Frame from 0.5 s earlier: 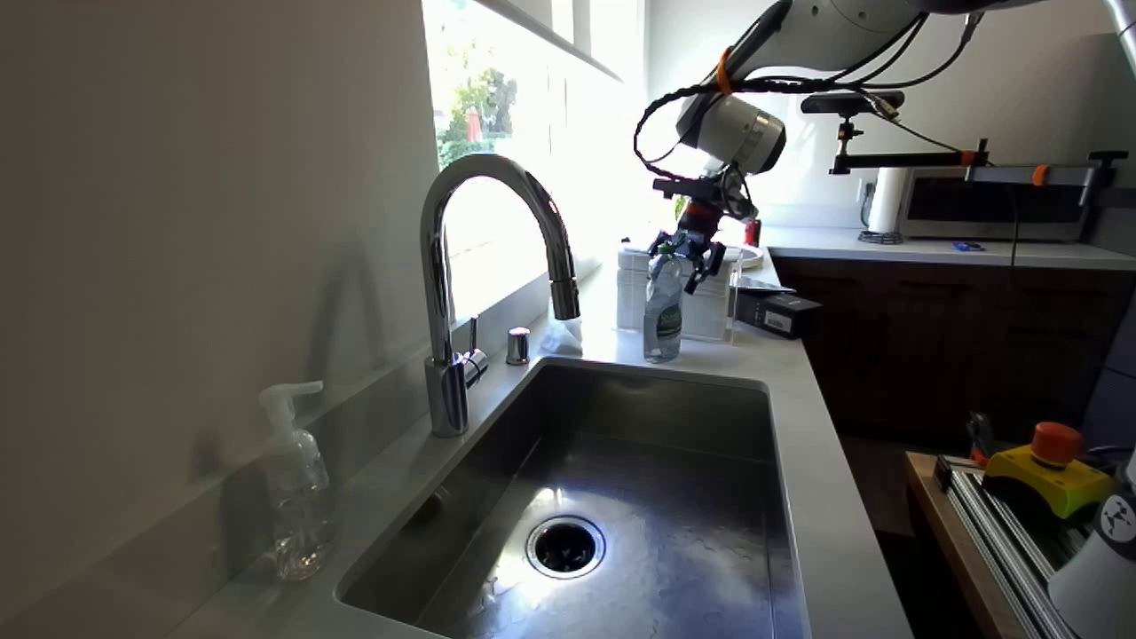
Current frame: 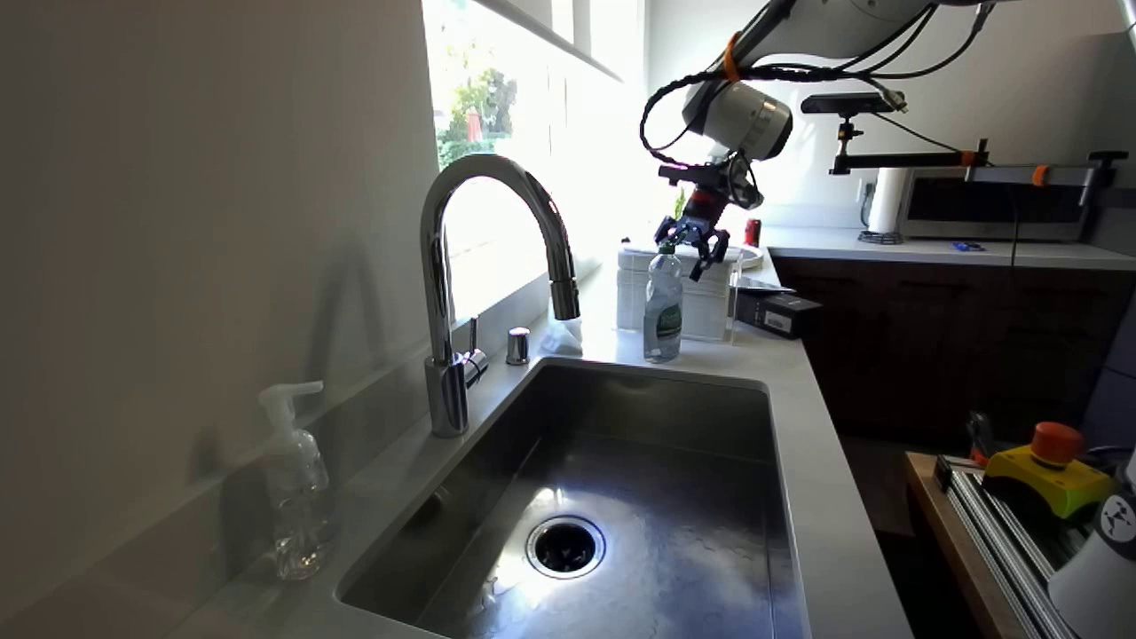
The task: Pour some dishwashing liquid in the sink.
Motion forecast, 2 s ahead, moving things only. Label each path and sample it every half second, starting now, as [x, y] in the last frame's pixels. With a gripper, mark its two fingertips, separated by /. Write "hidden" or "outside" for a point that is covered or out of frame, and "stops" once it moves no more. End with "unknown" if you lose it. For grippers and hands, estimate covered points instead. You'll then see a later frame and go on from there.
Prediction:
gripper: [694, 280]/[658, 268] [710, 257]/[670, 246] [734, 225]/[687, 218] [724, 206]/[678, 199] [711, 196]/[672, 191]

